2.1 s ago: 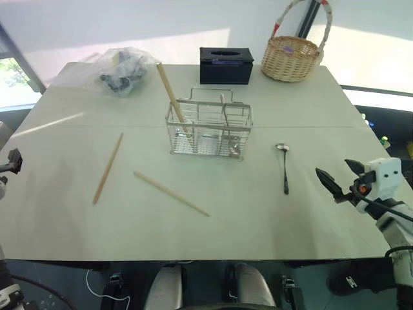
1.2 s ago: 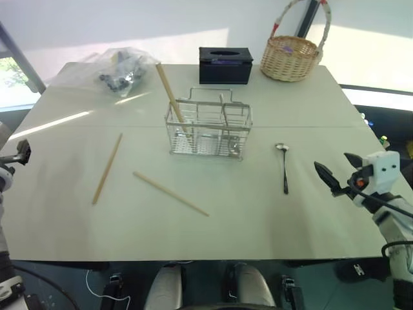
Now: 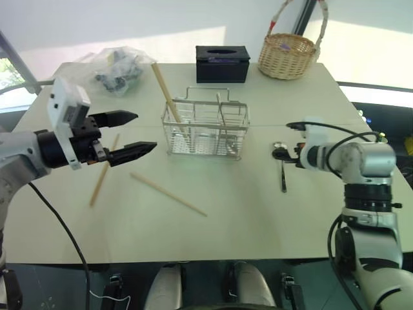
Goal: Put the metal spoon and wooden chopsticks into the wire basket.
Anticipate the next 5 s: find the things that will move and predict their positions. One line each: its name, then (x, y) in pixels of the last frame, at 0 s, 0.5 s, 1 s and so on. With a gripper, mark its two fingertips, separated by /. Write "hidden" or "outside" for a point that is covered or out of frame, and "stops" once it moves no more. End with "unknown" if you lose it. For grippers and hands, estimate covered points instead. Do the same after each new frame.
metal spoon: (284, 167) (280, 165) (280, 139) (263, 49) (238, 87) (236, 108) (239, 113) (242, 114) stops
wooden chopstick: (103, 170) (103, 170) (103, 170) (103, 170) (103, 170) (103, 170) (105, 169) (106, 169) (106, 169) (104, 168) (96, 105)
left gripper: (157, 143)/(138, 116) (163, 151)/(146, 120) (163, 148)/(146, 116) (160, 138)/(141, 108) (158, 130)/(137, 100) (152, 123)/(129, 96) (122, 122)/(96, 108) (115, 136)/(89, 130) (122, 146)/(97, 141) (118, 147)/(105, 144) (98, 81)/(93, 79)
right gripper: (272, 154)/(298, 149) (272, 154)/(289, 151) (275, 126)/(281, 125) (262, 30)/(269, 28) (235, 75)/(241, 74) (250, 47)/(276, 41) (243, 106)/(257, 79) (231, 169)/(235, 134) (230, 176)/(235, 141) (231, 176)/(236, 142) (231, 172)/(238, 139)

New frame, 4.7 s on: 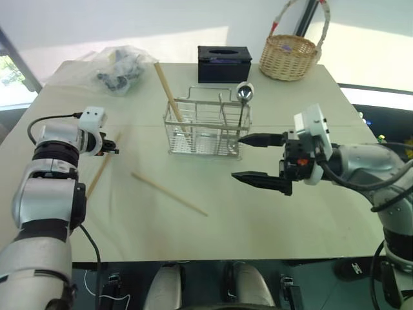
wooden chopstick: (103, 168) (92, 63) (148, 57) (183, 70) (183, 96) (179, 97) stops
wooden chopstick: (171, 194) (171, 194) (171, 194) (171, 194) (171, 194) (171, 194) (171, 194) (171, 194) (164, 185) (127, 139) (91, 93)
left gripper: (115, 146)/(108, 144) (87, 38)/(82, 36) (146, 29)/(141, 29) (189, 33)/(178, 33) (170, 50)/(151, 46) (125, 86)/(113, 76) (132, 124)/(128, 112) (139, 161)/(143, 149) (137, 171)/(143, 162) (102, 113)/(103, 107) (68, 55)/(63, 52)
right gripper: (231, 174)/(237, 140) (232, 171)/(238, 138) (234, 166)/(244, 135) (235, 161)/(248, 131) (233, 159)/(246, 130) (227, 161)/(239, 132) (227, 161)/(238, 133) (226, 161)/(238, 133) (226, 160)/(238, 131) (226, 157)/(239, 129) (226, 154)/(239, 128)

